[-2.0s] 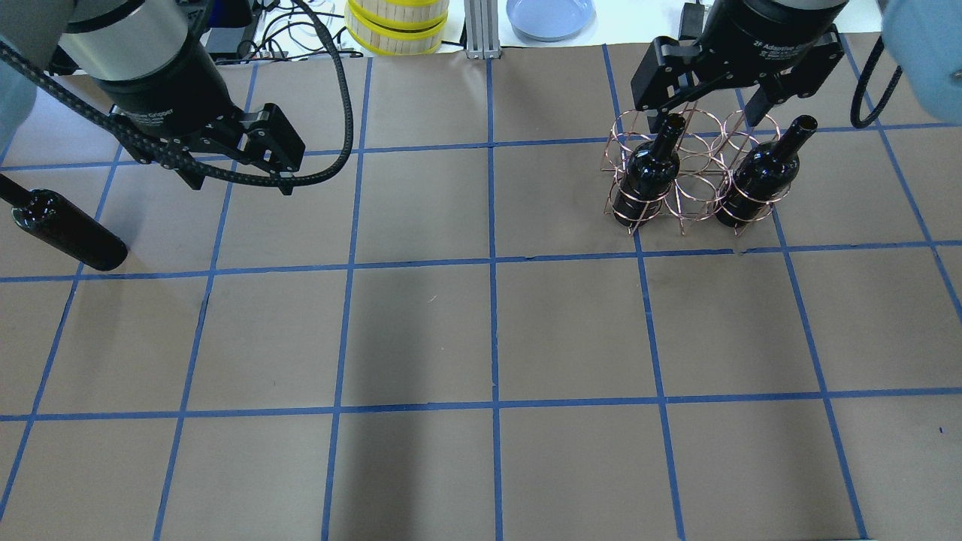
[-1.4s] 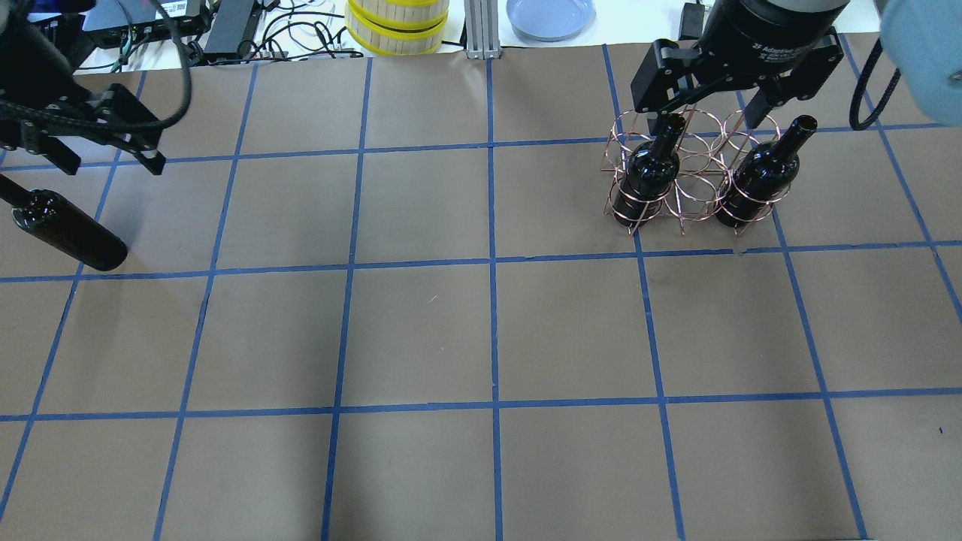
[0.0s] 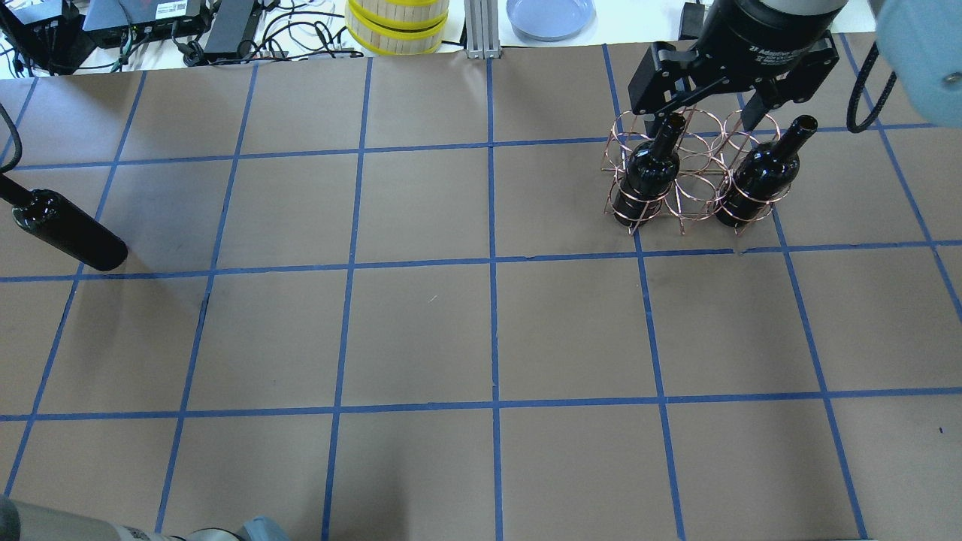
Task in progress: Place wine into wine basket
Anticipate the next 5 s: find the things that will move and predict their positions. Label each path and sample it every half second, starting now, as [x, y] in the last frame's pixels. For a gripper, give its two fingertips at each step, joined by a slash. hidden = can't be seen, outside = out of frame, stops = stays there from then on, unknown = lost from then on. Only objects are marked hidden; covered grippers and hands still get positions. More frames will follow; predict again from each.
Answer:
dark wine bottle: [63, 227] [63, 227] [63, 227] [63, 227] [63, 227] [63, 227] [62, 227] [62, 225] [86, 219] [159, 230] [261, 269]
robot's left gripper: outside outside/[14, 167] outside/[29, 176] outside/[31, 178] outside/[28, 181] outside/[24, 181] [1, 182]/[22, 181] outside/[20, 180] [17, 168]/[37, 168] [99, 168]/[120, 169] [212, 201]/[234, 200]

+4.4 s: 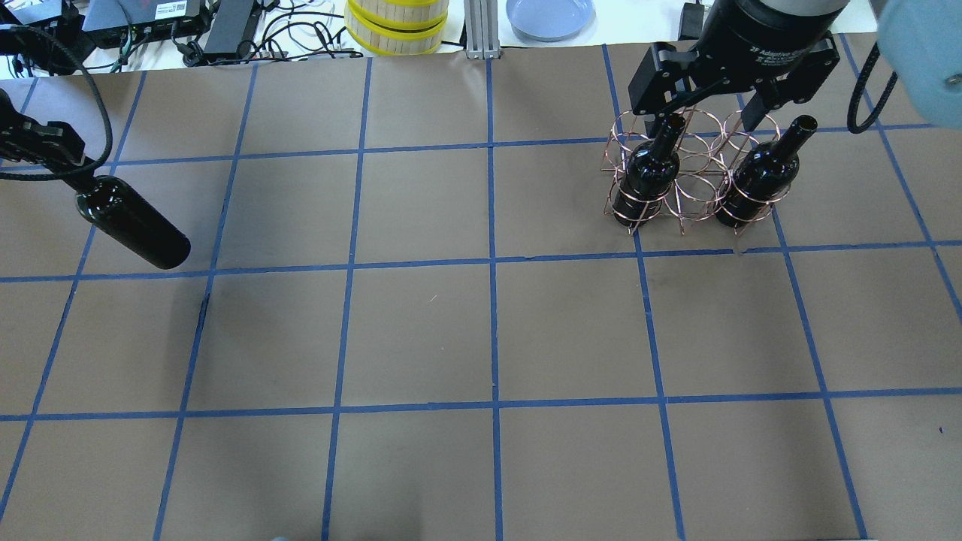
dark wine bottle: [129, 219] [232, 258] [334, 308] [381, 336] [400, 343] [410, 345] [417, 345] [419, 348] [422, 350] stops
robot's left gripper: [71, 166]/[92, 166] [179, 188]/[200, 187] [296, 246]/[319, 247] [364, 289]/[389, 292] [382, 296]/[407, 299] [391, 302]/[415, 304] [398, 303]/[422, 304] [400, 305]/[424, 307] [404, 306]/[427, 307] stops

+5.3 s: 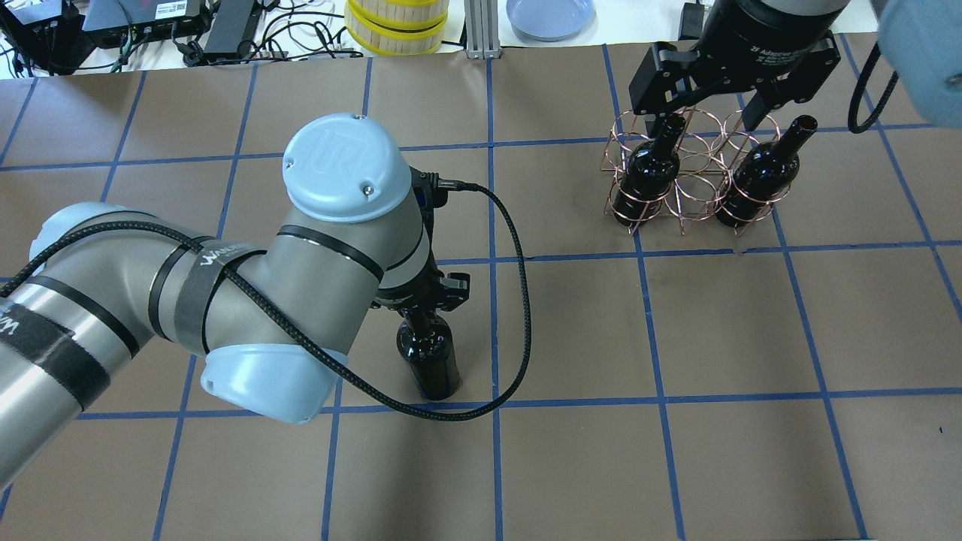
robot's left gripper: [408, 309]/[431, 310] [407, 310]/[431, 311] [403, 311]/[435, 310] [399, 304]/[436, 303] [341, 242]/[414, 235] [213, 178]/[294, 172] [140, 164]/[229, 161] [92, 169]/[183, 171] [86, 170]/[176, 177] stops
robot's right gripper: [653, 130]/[743, 124] [652, 132]/[742, 126] [652, 132]/[742, 127] [653, 134]/[743, 128] [648, 136]/[738, 131] [604, 152]/[694, 147] [498, 170]/[581, 179] [409, 222]/[486, 236] [378, 278]/[453, 283] [384, 320]/[457, 318] [386, 331]/[457, 330]

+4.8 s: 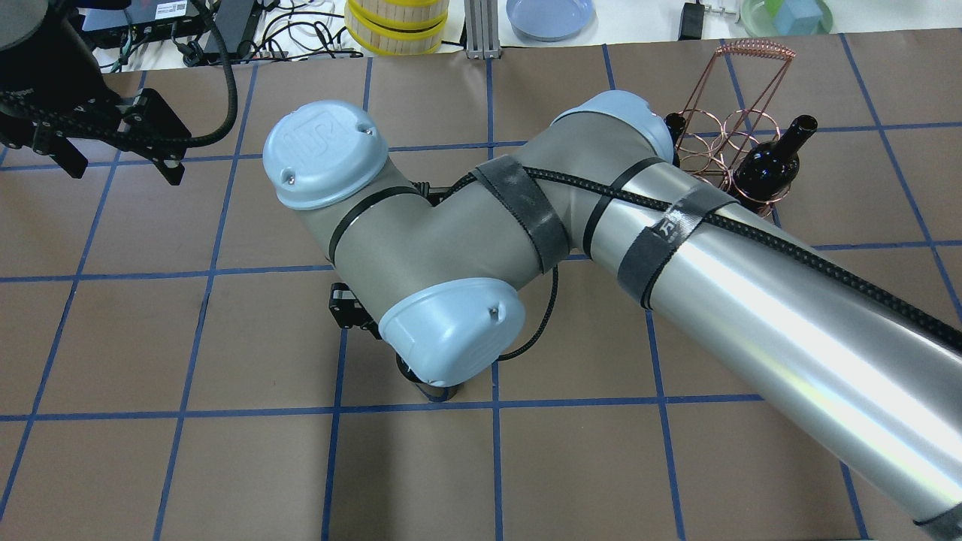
dark wine bottle: [427, 361] [427, 360] [428, 358] [496, 306] [565, 255] [658, 196] [728, 141] [733, 118] [731, 125] [729, 140] [722, 148]
robot's right gripper: [388, 328]/[459, 327] [385, 335]/[452, 334] [407, 337]/[432, 336] [422, 303]/[448, 303] [543, 226]/[571, 228] [682, 145]/[713, 147] [760, 80]/[791, 82] [758, 58]/[786, 58] [755, 73]/[783, 73] [755, 84]/[782, 84] [746, 93]/[772, 93]

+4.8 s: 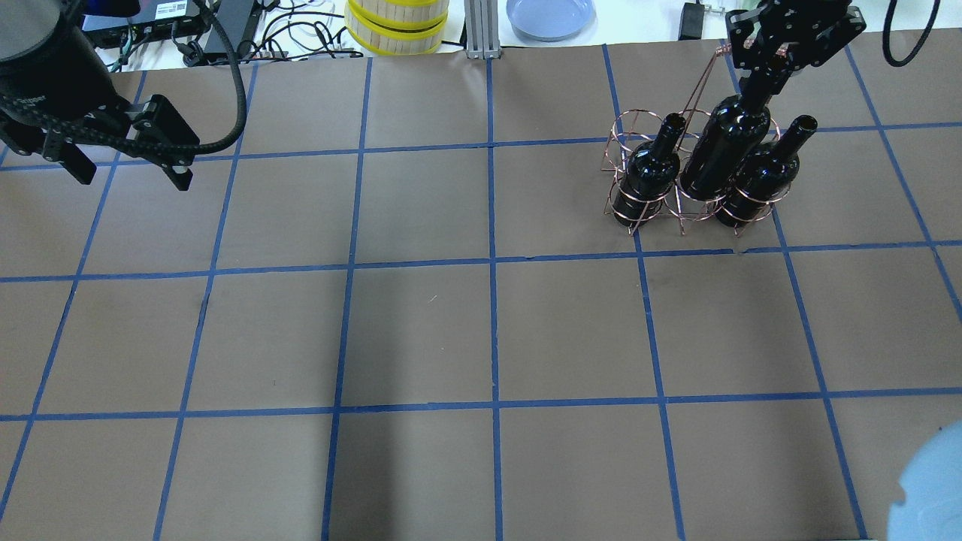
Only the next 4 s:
dark wine bottle: [726, 143] [717, 155] [708, 169] [703, 178] stops
robot's left gripper: [94, 177]/[184, 183] [95, 179]/[185, 185] [95, 180]/[185, 186] [95, 180]/[185, 186] [95, 180]/[185, 186] [95, 180]/[185, 186] [105, 181]/[194, 184] [190, 173]/[274, 169] [227, 165]/[308, 165]
robot's right gripper: [751, 87]/[778, 87] [737, 104]/[762, 103] [729, 118]/[753, 117] [723, 116]/[762, 114] [723, 94]/[797, 88] [722, 104]/[814, 94] [700, 117]/[794, 103] [661, 118]/[751, 100] [662, 121]/[755, 112]

